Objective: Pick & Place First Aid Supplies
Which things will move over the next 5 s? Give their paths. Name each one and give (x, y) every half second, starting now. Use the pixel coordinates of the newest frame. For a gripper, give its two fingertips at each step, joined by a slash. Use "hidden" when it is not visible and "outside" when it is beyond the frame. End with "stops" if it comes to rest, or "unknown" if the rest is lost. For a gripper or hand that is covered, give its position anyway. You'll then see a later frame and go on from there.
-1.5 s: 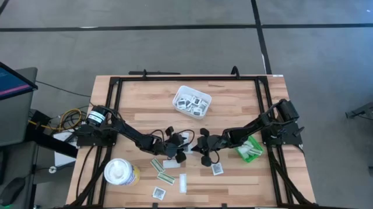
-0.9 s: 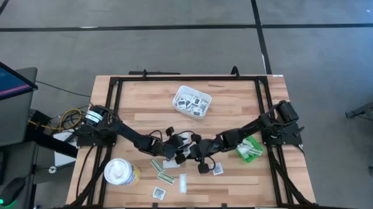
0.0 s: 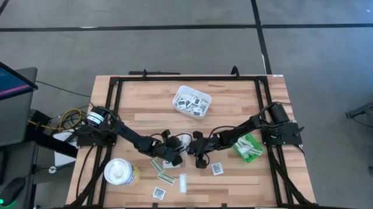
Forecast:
square wipe packet: (184, 148) (184, 148) (184, 148) (184, 147) (185, 147) hidden hidden (191, 146) (188, 120) (186, 102) (186, 102)
robot's left gripper: (182, 142)/(184, 147) (185, 142)/(187, 147) (185, 143)/(187, 147) (186, 147)/(188, 151) (186, 143)/(188, 147) (185, 145)/(187, 149) (188, 146)/(188, 147) (187, 146)/(188, 146) (190, 120)/(190, 120) (186, 97)/(186, 98) (194, 120)/(196, 125)
robot's right gripper: (189, 154)/(189, 154) (188, 154)/(188, 154) (189, 154)/(189, 154) (188, 154)/(188, 154) (188, 154)/(188, 154) (188, 154)/(188, 154) (188, 154)/(188, 154) (197, 152)/(197, 152) (220, 145)/(220, 145) (216, 131)/(216, 131) (216, 153)/(215, 151)

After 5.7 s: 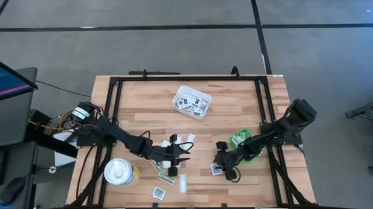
square wipe packet: (216, 169) (216, 167) (212, 160) (208, 153) (204, 148) (202, 145) (197, 129) (189, 104) stops
robot's left gripper: (191, 153)/(191, 158) (191, 152)/(191, 156) (194, 148)/(195, 153) (198, 145)/(200, 151) (199, 145)/(200, 149) (200, 144)/(200, 145) (197, 127)/(197, 127) (186, 97)/(189, 99) (190, 143)/(191, 147) (176, 147)/(178, 152) (175, 143)/(178, 148)
robot's right gripper: (217, 168)/(215, 162) (215, 163)/(214, 162) (204, 147)/(204, 147) (203, 144)/(203, 143) (202, 144)/(202, 144) (201, 146)/(201, 145) (204, 143)/(206, 136) (204, 147)/(205, 138) (205, 149)/(206, 141) stops

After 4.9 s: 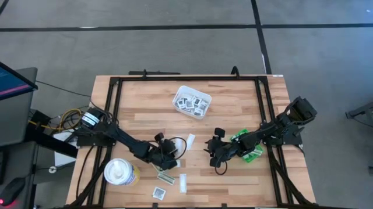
wrapped adhesive bandage: hidden hidden hidden hidden hidden (191, 147) (194, 147) (195, 147) (195, 148) (195, 149) (205, 150)
wrapped adhesive bandage: (178, 145) (181, 141) (183, 143) (185, 143) stops
robot's left gripper: (175, 144)/(177, 150) (180, 146)/(180, 146) (186, 149)/(186, 150) (182, 142)/(185, 148) (184, 145)/(184, 145) (195, 148)/(195, 148) (197, 148)/(197, 149) stops
robot's right gripper: (204, 149)/(205, 143) (204, 148)/(205, 143) (202, 149)/(203, 144) (202, 150)/(203, 144) (202, 150)/(203, 144) (200, 149)/(201, 144) (197, 150)/(198, 145) (196, 151)/(196, 147) (195, 149)/(196, 147) (196, 150)/(196, 150) (207, 149)/(207, 149)

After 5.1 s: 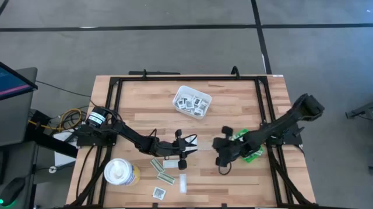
wrapped adhesive bandage: (207, 150) (220, 145) (234, 140) (242, 136) hidden (242, 136) (242, 136) (242, 136) (242, 136) hidden hidden
wrapped adhesive bandage: (187, 144) (187, 144) (187, 144) (187, 144) (187, 144) (186, 144) (189, 150) (191, 153) (191, 153) (192, 152) (194, 150)
robot's left gripper: (197, 146)/(198, 150) (197, 146)/(197, 150) (197, 146)/(197, 150) (195, 143)/(196, 147) (187, 134)/(189, 140) (186, 138)/(186, 139) (194, 146)/(194, 146) stops
robot's right gripper: (212, 146)/(212, 146) (243, 145)/(243, 145) (252, 145)/(254, 142) (234, 142)/(236, 138) (222, 144)/(224, 140) (221, 145)/(223, 140) (206, 145)/(208, 141) (203, 154)/(203, 150) (201, 151)/(201, 147) (195, 153)/(194, 149) (195, 149)/(195, 148)

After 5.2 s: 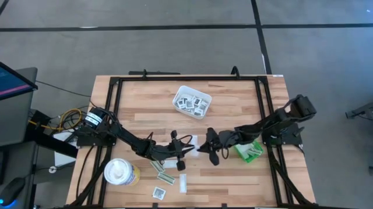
wrapped adhesive bandage: (195, 150) (212, 148) (230, 146) (244, 145) hidden hidden hidden hidden hidden (244, 148) hidden
wrapped adhesive bandage: (194, 143) (194, 143) (194, 143) (194, 143) (194, 143) (194, 143) (196, 146) (201, 148) (207, 148) (214, 148) (226, 152)
robot's left gripper: (194, 146)/(195, 148) (194, 145)/(195, 149) (194, 145)/(195, 149) (195, 145)/(196, 149) (196, 135)/(198, 140) (194, 135)/(195, 139) (194, 137)/(194, 138) (201, 142)/(201, 142) (207, 143)/(207, 143) (209, 141)/(209, 141) (209, 140)/(210, 142)
robot's right gripper: (197, 150)/(197, 150) (233, 150)/(233, 150) (250, 145)/(250, 144) (234, 149)/(235, 146) (221, 149)/(221, 146) (220, 149)/(221, 146) (219, 149)/(220, 146) (213, 146)/(213, 143) (210, 147)/(211, 145) (210, 147)/(211, 147) (223, 151)/(223, 151)

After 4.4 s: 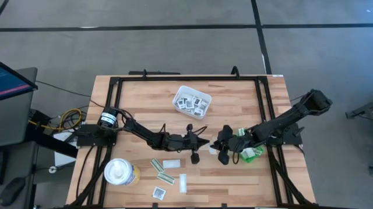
wrapped adhesive bandage: (213, 148) (224, 151) (248, 164) (247, 148) (245, 148) (245, 148) (245, 148) hidden hidden (245, 148) (245, 148)
wide white wrapped bandage: (171, 164) (171, 164) (171, 164) (171, 164) (171, 164) (171, 164) hidden (171, 164) (176, 162) (191, 157) (194, 153)
robot's left gripper: (209, 142)/(209, 142) (209, 140)/(210, 142) (209, 141)/(209, 143) (209, 140)/(209, 142) (209, 140)/(209, 142) (207, 155)/(207, 157) (179, 157)/(180, 161) (163, 159)/(165, 163) (163, 159)/(164, 162) (189, 152)/(189, 152) (188, 148)/(188, 148)
robot's right gripper: (210, 147)/(210, 145) (218, 151)/(218, 151) (246, 166)/(246, 166) (243, 150)/(243, 149) (241, 147)/(241, 144) (225, 158)/(224, 154) (211, 158)/(210, 153) (206, 163)/(205, 155) (203, 161)/(202, 154) (198, 156)/(198, 150) (200, 158)/(200, 153)

